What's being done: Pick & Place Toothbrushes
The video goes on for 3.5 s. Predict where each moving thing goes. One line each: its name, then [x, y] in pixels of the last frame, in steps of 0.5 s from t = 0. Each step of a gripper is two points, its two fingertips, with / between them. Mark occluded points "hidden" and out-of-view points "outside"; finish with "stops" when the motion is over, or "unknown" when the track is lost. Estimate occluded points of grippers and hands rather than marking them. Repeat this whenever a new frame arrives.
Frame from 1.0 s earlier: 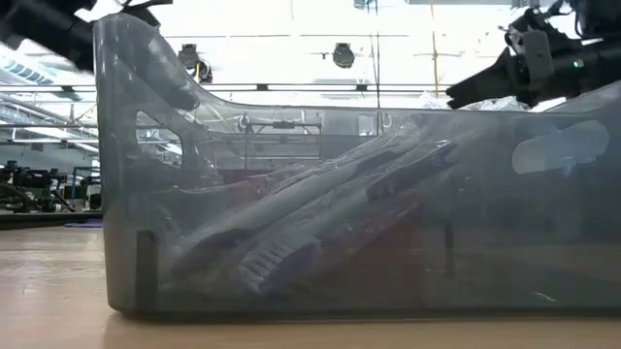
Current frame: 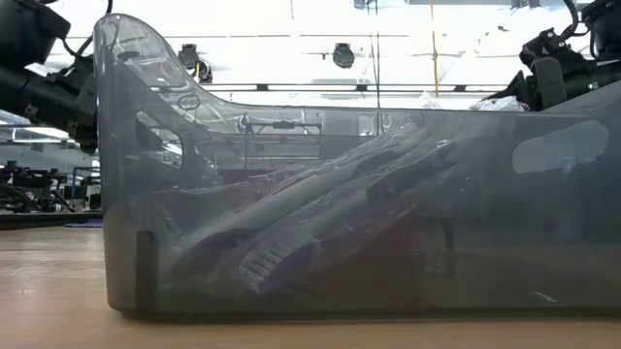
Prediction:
robot's right gripper: [465, 124]/[466, 130] [465, 121]/[467, 132] [471, 86]/[472, 104] [477, 64]/[476, 86] stops

